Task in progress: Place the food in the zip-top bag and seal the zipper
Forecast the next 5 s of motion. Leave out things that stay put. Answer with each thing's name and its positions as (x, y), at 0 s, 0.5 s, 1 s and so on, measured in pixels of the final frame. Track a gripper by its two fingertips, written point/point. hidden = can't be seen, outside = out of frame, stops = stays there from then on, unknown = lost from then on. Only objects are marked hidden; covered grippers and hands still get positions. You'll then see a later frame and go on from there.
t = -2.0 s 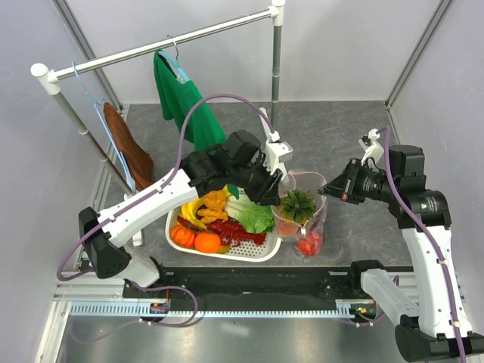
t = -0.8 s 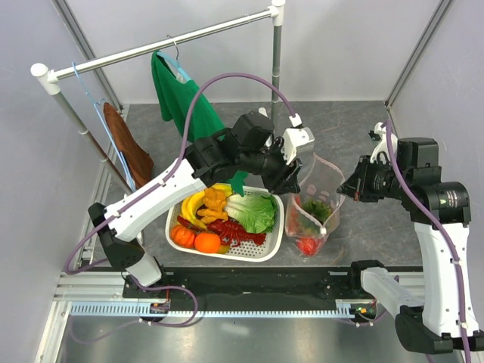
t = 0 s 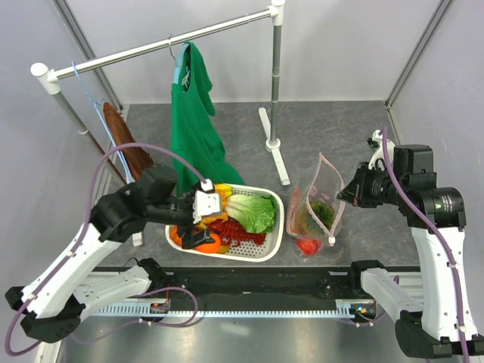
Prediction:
toy orange: (207, 243) (207, 243) hidden hidden (330, 172) (322, 180) (312, 190) (309, 193) stops
robot's left gripper: (213, 209)/(215, 240) (212, 228)/(205, 256) (211, 234)/(205, 252) (247, 206)/(242, 227) (323, 162)/(325, 185) (319, 161)/(325, 181) (301, 155)/(309, 186) (233, 195)/(228, 226) (228, 183)/(219, 207) (216, 189)/(209, 207) (217, 196)/(212, 206)
robot's right gripper: (339, 195)/(339, 195) (337, 195)/(337, 195) (336, 194)/(336, 194) (335, 194)/(335, 194) (332, 193)/(332, 193) (334, 185)/(334, 185) (338, 181)/(338, 181) (337, 184)/(337, 184) (335, 187)/(335, 187) stops

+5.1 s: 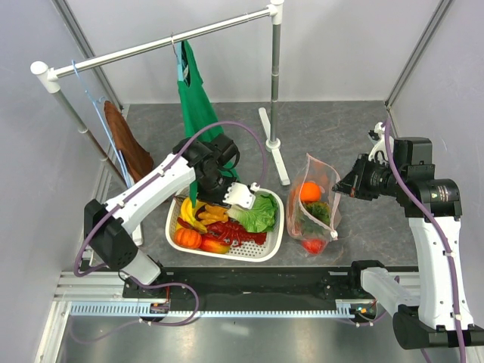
yellow-orange toy ginger root: (214, 208) (220, 210) (277, 201) (309, 192) (307, 191) (311, 200) (305, 197) stops
robot's left gripper: (217, 197)/(213, 206) (226, 210)/(225, 211) (267, 199)/(267, 199) (295, 200)/(295, 200) (294, 203)/(294, 203) (307, 198)/(298, 201) (302, 183)/(285, 202) (213, 223)/(208, 247) (192, 231)/(185, 254) (195, 230)/(183, 250) (194, 228)/(182, 248)

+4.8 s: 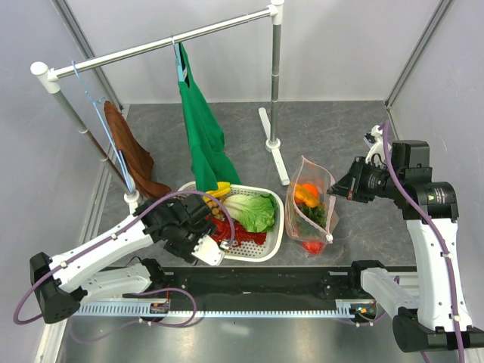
clear zip-top bag: (311, 206) (311, 206) (311, 206) (311, 205) (312, 205) (312, 204) (312, 201) (310, 190) (306, 185) stops
toy orange: (307, 194) (307, 194) (307, 194) hidden hidden hidden hidden hidden hidden (283, 187) (281, 188)
yellow-orange toy ginger root: (305, 196) (305, 196) (305, 196) hidden (312, 202) (307, 201) (302, 200) hidden hidden (288, 184) (287, 185)
small orange toy pumpkin: hidden hidden (232, 225) (290, 198) (311, 189) (315, 185) (313, 183) (306, 172) hidden hidden (284, 171)
toy pineapple with green leaves: (311, 216) (311, 216) (311, 216) (312, 214) (314, 212) (315, 211) (315, 209) hidden hidden (310, 184) (309, 187)
red toy tomato: (313, 244) (313, 244) (313, 244) (313, 244) (317, 241) (318, 240) (321, 236) hidden hidden (328, 209) (329, 210)
toy watermelon slice: (293, 212) (293, 212) (293, 212) (293, 212) hidden hidden hidden (302, 213) (301, 208) stops
robot's left gripper: (195, 227)/(183, 248) (193, 232)/(183, 247) (221, 218)/(211, 234) (290, 193)/(280, 217) (316, 174)/(306, 192) (319, 167)/(299, 194) (294, 195)/(276, 217) (312, 203)/(312, 203) (299, 169)/(299, 169) (294, 179)/(294, 179) (292, 185)/(292, 185)
robot's right gripper: (329, 190)/(329, 190) (329, 190)/(329, 190) (329, 190)/(329, 190) (328, 187)/(328, 187) (330, 179)/(330, 179) (330, 179)/(330, 179) (328, 172)/(328, 172) (314, 162)/(314, 162) (317, 138)/(337, 126) (328, 171)/(342, 156) (322, 171)/(329, 157)

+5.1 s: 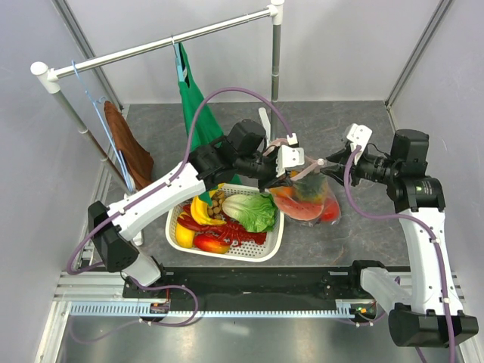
robot's left gripper: (292, 185)/(292, 185) (292, 179)/(292, 189) (302, 143)/(303, 168) (322, 156)/(321, 176) (324, 165)/(323, 172) (319, 169)/(319, 171) (313, 170)/(313, 172) (319, 168)/(319, 170) stops
robot's right gripper: (321, 169)/(327, 158) (322, 167)/(322, 167) (324, 169)/(324, 169) (324, 172)/(324, 172) (324, 172)/(324, 172) (325, 173)/(325, 173) (320, 188)/(330, 162) (318, 176)/(325, 157) (310, 173)/(312, 166) stops

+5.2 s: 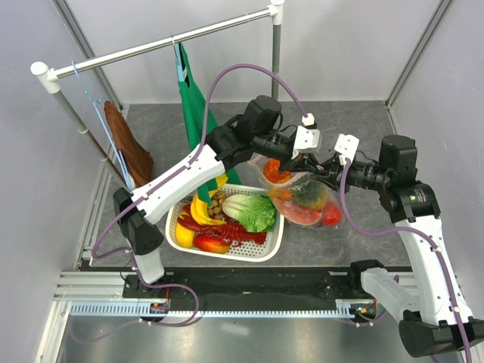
clear zip-top bag: (298, 191) (298, 191) (299, 192) (302, 194) (301, 191) (291, 175) (300, 186) (301, 194) (303, 194) (305, 191) (309, 188)
yellow-orange toy ginger root: (281, 186) (281, 186) (281, 185) (282, 183) (283, 178) (279, 172) (285, 181) (294, 191) (295, 188) (298, 184) (305, 178)
small orange toy pumpkin: (277, 171) (275, 170) (273, 170) (274, 173) (271, 173) (265, 166) (277, 172) (282, 181) (284, 180) (286, 176) (293, 170)
toy pineapple with green leaves: (309, 194) (308, 193) (308, 191) (310, 192) (308, 186) (301, 171) (308, 184) (310, 195) (312, 195) (314, 195) (318, 192)
red toy tomato: (331, 214) (331, 213) (332, 214) (332, 216) (331, 216) hidden (318, 203) hidden hidden (321, 215) (323, 216)
toy watermelon slice: (297, 212) (297, 211) (298, 210) (298, 211) (296, 207) (291, 189) (296, 201) (301, 212) (300, 210) (298, 209) (300, 205)
robot's left gripper: (319, 169)/(319, 171) (317, 169)/(317, 171) (311, 166)/(311, 168) (295, 164)/(295, 166) (283, 162)/(283, 163) (297, 157)/(296, 159) (306, 167)/(306, 169) (315, 179)/(314, 181) (307, 174)/(307, 176) (274, 157)/(274, 159) (268, 150)/(269, 155)
robot's right gripper: (311, 175)/(314, 167) (311, 175)/(315, 166) (313, 171)/(313, 171) (314, 170)/(314, 170) (317, 170)/(317, 170) (319, 167)/(336, 136) (321, 185)/(329, 158) (318, 182)/(321, 172) (321, 181)/(321, 181) (323, 179)/(323, 179) (327, 173)/(327, 173)

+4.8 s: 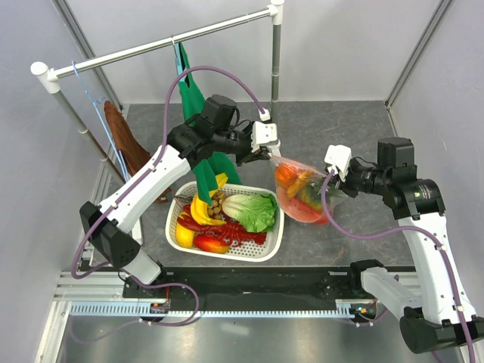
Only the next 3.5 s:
clear zip-top bag: (306, 190) (313, 183) (335, 155) (333, 159) (329, 184) (327, 192) (332, 198) (333, 199)
toy orange: hidden hidden hidden (323, 150) (319, 172) (314, 181) (313, 188) (313, 188)
yellow-orange toy ginger root: (299, 182) (311, 172) (331, 146) (328, 155) (324, 192) (325, 203) (326, 215) (326, 216)
small orange toy pumpkin: (287, 174) (300, 165) (318, 141) (317, 150) (311, 189) (312, 204) (312, 213) (312, 213)
toy pineapple with green leaves: (315, 194) (324, 186) (345, 160) hidden (342, 188) (341, 184) (344, 197) (344, 198)
red toy tomato: (321, 216) (328, 212) (357, 180) hidden (356, 168) (349, 161) stops
toy watermelon slice: (298, 208) (304, 199) (326, 172) (330, 174) hidden hidden hidden hidden
robot's left gripper: (268, 154)/(268, 156) (265, 125)/(271, 147) (267, 127)/(274, 153) (262, 139)/(268, 165) (252, 161)/(258, 185) (243, 172)/(251, 195) (230, 165)/(240, 190) (218, 165)/(230, 192)
robot's right gripper: (325, 178)/(325, 178) (336, 168)/(336, 168) (355, 133)/(355, 133) (348, 146)/(348, 146) (335, 212)/(335, 212) (338, 241)/(338, 214) (330, 208)/(344, 181) (323, 189)/(343, 174)

